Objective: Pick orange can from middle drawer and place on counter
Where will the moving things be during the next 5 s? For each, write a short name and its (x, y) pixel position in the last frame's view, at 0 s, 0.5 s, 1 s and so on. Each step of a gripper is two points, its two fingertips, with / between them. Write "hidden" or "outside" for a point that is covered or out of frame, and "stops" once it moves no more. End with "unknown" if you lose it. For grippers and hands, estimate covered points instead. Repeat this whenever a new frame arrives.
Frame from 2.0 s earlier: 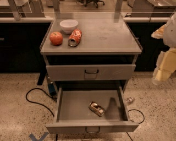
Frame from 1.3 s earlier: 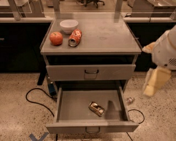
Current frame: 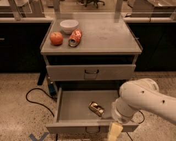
robot gripper with yellow fingers: (111, 140)/(113, 104) (103, 139)/(106, 105) (97, 131)/(100, 102) (97, 130)/(100, 102) (95, 125)/(99, 99) (93, 117)/(96, 95) (92, 113)/(95, 93) (92, 112)/(95, 93) (93, 110)/(96, 93) (91, 109)/(96, 94) (90, 109)/(95, 96)

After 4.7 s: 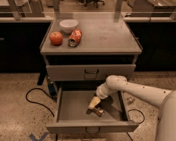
orange-gold metallic can: (97, 109) (97, 109) (97, 109) (97, 109) (97, 109) (97, 109) (96, 110) (96, 110) (97, 106) (98, 103) (98, 96)
robot gripper with yellow fingers: (90, 108)/(95, 94) (90, 110)/(95, 96) (92, 115)/(98, 101) (92, 116)/(98, 102) (91, 117)/(98, 102) (91, 115)/(97, 104) (92, 113)/(97, 105) (93, 112)/(97, 106) (93, 108)/(97, 102) (93, 106)/(97, 99) (93, 100)/(97, 93)

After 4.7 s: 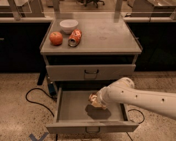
orange-gold metallic can: (98, 101) (98, 93) (97, 85) (98, 79) (98, 79) (102, 69) (105, 52) (107, 38) (109, 37) (110, 39) (110, 40)
robot gripper with yellow fingers: (93, 105)/(98, 98) (93, 97)/(97, 90) (93, 90)/(97, 82) (93, 85)/(97, 76) (93, 85)/(98, 76) (97, 75)/(102, 66) (100, 58)/(105, 48) (100, 44)/(106, 34) (102, 43)/(108, 33) (104, 44)/(109, 35) (105, 45)/(110, 36)

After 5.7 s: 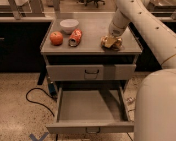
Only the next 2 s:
orange-gold metallic can: (112, 43) (114, 39) (114, 39) (114, 41) (113, 43)
robot gripper with yellow fingers: (107, 47)/(111, 38) (110, 43)/(114, 34) (110, 43)/(114, 34) (109, 46)/(113, 34) (109, 50)/(113, 32)

